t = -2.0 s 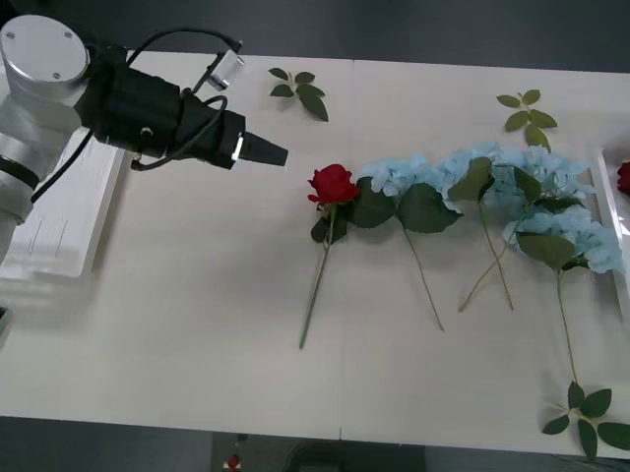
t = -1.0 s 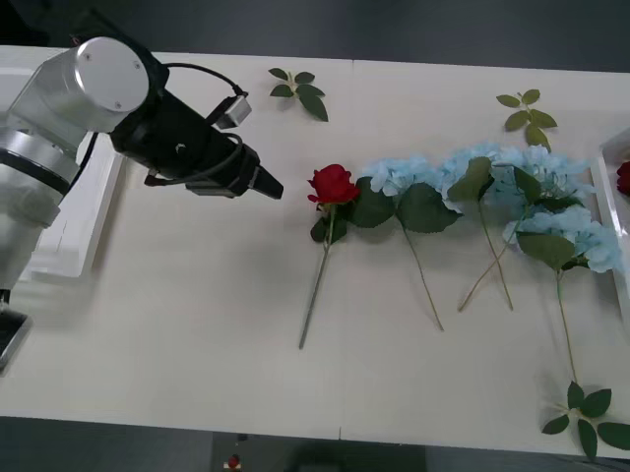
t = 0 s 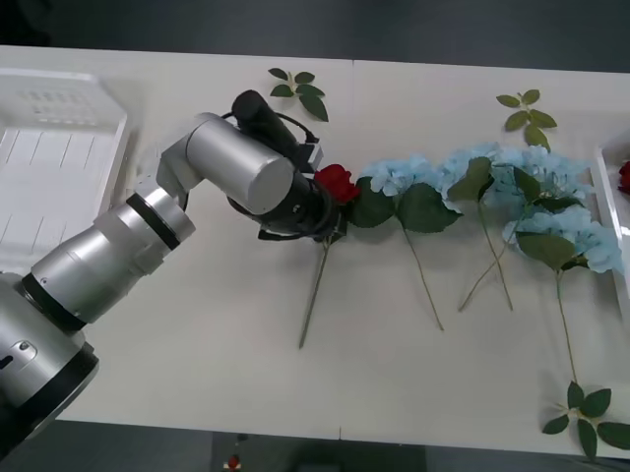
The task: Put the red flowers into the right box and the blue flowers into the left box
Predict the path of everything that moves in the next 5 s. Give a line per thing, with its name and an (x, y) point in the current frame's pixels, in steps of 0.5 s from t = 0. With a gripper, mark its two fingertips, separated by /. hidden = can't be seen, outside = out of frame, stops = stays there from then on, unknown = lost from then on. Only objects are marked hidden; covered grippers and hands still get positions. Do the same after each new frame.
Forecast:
red rose: (328, 221) (328, 221) (326, 223) (322, 224) (318, 223) (287, 160) (290, 95) (341, 80) (382, 72) (397, 70) (399, 71)
robot's left gripper: (343, 228)/(295, 222) (356, 225)/(308, 220) (342, 228)/(299, 218) (322, 225)/(321, 225) (328, 232)/(328, 232) (298, 175)/(298, 175) (293, 106)/(293, 106) (354, 78)/(354, 79) (405, 76)/(405, 77) (419, 75)/(418, 75) (419, 75)/(418, 75)
robot's right gripper: outside outside/(628, 212) (598, 225)/(583, 190) (553, 260)/(543, 228) (543, 249)/(535, 218) (514, 239)/(507, 210) (513, 196)/(500, 188) (480, 131)/(479, 174) (417, 115)/(426, 164) (371, 154)/(395, 182) (375, 147)/(395, 170)

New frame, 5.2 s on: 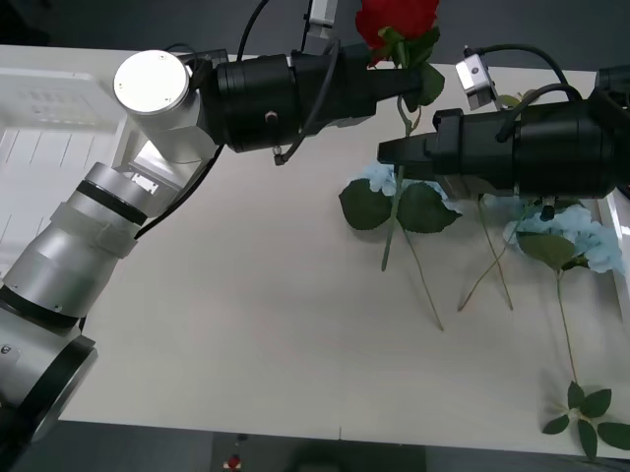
red rose: (399, 71) (406, 72) (461, 74) (561, 85) (628, 96) hidden hidden hidden hidden hidden hidden
robot's left gripper: (419, 75)/(418, 75) (424, 71)/(414, 78) (435, 62)/(407, 82) (396, 94)/(373, 104) (276, 131)/(256, 120) (234, 135)/(220, 127) (252, 137)/(238, 128) stops
robot's right gripper: (380, 152)/(392, 166) (385, 153)/(386, 154) (424, 169)/(424, 169) (582, 150)/(582, 151) outside outside outside outside (587, 310)/(609, 306) (543, 309)/(572, 302) (530, 324)/(567, 314)

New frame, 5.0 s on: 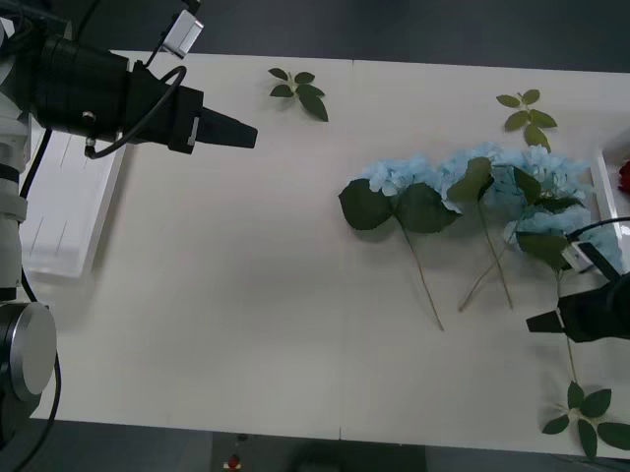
blue hydrangea: (564, 257) (564, 257) (564, 257) (562, 257) (563, 257) (567, 257) (567, 257) (567, 257) (567, 257) (562, 256) (569, 168)
robot's right gripper: (530, 324)/(567, 314) (522, 320)/(564, 313) (525, 325)/(569, 319) (546, 318)/(556, 316) (535, 318)/(554, 314) (509, 323)/(552, 318) (513, 307)/(556, 303) (555, 291)/(606, 283) (545, 313)/(590, 306) (567, 312)/(569, 312) (522, 268)/(522, 268)

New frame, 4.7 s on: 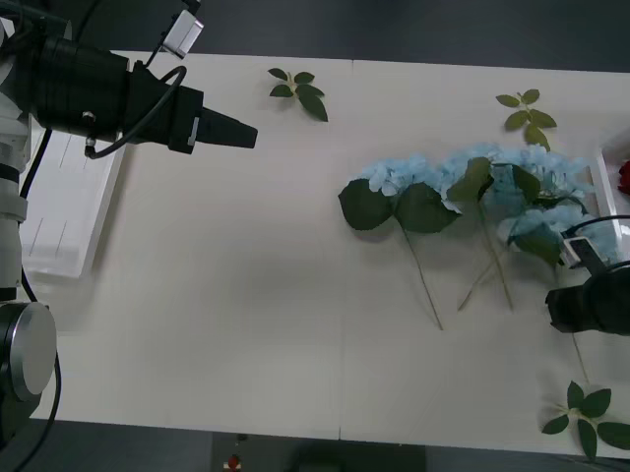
blue hydrangea: (557, 256) (577, 110) (510, 103) (407, 49) (349, 29) (329, 35) (330, 36) (331, 39) (328, 42) (309, 37) (225, 22)
blue hydrangea: (537, 193) (525, 200) stops
robot's left gripper: (252, 137)/(238, 128) (252, 137)/(238, 128) (253, 144)/(239, 136) (245, 168)/(242, 160) (260, 200)/(270, 195) (334, 184)/(328, 184) (340, 176)/(333, 177) (337, 173)/(337, 172) (338, 172)/(338, 172) (334, 171)/(334, 171) (267, 121)/(267, 121)
robot's right gripper: (551, 309)/(552, 309) (590, 198)/(590, 198) (489, 193)/(489, 193) (361, 133)/(361, 133) (313, 81)/(313, 81) (291, 95)/(291, 95) (291, 95)/(292, 95) (292, 95)/(292, 95) (281, 91)/(304, 98) (274, 100)/(307, 109) (354, 69)/(373, 92)

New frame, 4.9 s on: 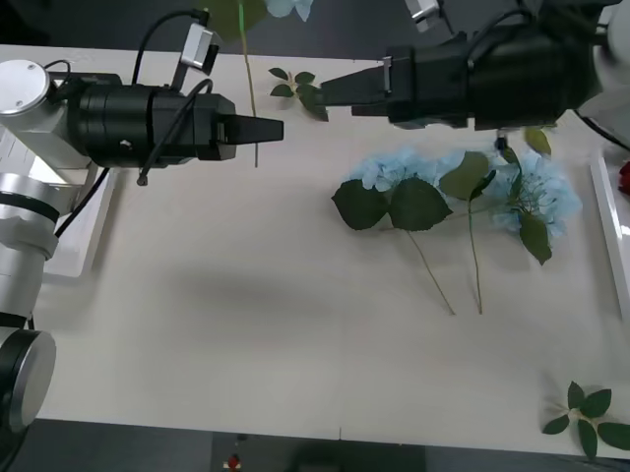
blue hydrangea: (251, 20) (123, 33) (40, 38) (43, 42) (26, 63) (22, 107) (27, 135) (31, 149) stops
robot's left gripper: (283, 129)/(283, 129) (166, 99)/(166, 99) (25, 129)/(25, 129) (19, 157)/(18, 157) outside outside outside outside outside (51, 104)/(51, 117) (115, 104)/(134, 124)
robot's right gripper: (322, 91)/(348, 104) (513, 114)/(525, 127) (524, 201)/(573, 194) (484, 279)/(537, 274) (443, 262)/(494, 263) (460, 244)/(512, 244) (434, 238)/(482, 245) (455, 231)/(506, 235) (436, 243)/(484, 246) (449, 237)/(502, 244) (420, 209)/(457, 247)

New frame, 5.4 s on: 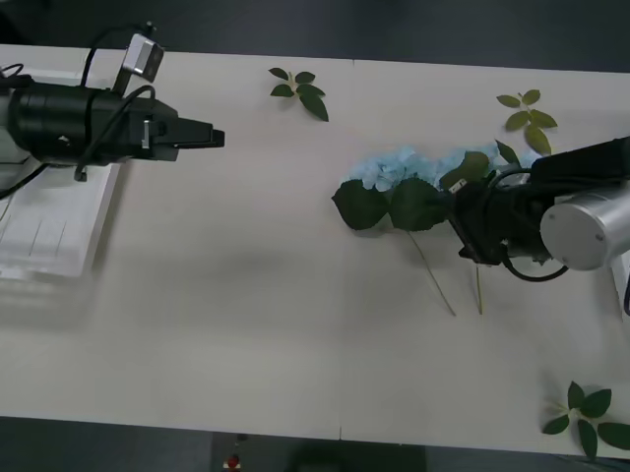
blue hydrangea: (525, 200) (525, 200) (525, 201) (525, 202) (526, 201) (535, 193) (548, 161) (565, 120) (576, 90) (571, 48) (555, 51)
blue hydrangea with dark leaves: (396, 201) (396, 201) (396, 201) (396, 202) (397, 202) (399, 197) (404, 192) (410, 194) (411, 205) stops
robot's left gripper: (208, 134)/(221, 140) (290, 165)/(302, 159) (305, 209)/(311, 206) (314, 208)/(313, 206) (326, 200)/(320, 201) (321, 200)/(316, 201) (321, 200)/(316, 201) (321, 200)/(316, 201) (321, 200)/(316, 201) (321, 200)/(316, 202) (315, 215)/(314, 219)
robot's right gripper: (429, 202)/(458, 248) (467, 213)/(493, 262) (454, 219)/(477, 267) (438, 205)/(453, 254) (440, 234)/(446, 250) (442, 235)/(442, 236) (491, 205)/(491, 205) (533, 200)/(533, 200) (554, 191)/(554, 191) (565, 96)/(565, 96) (480, 86)/(481, 86)

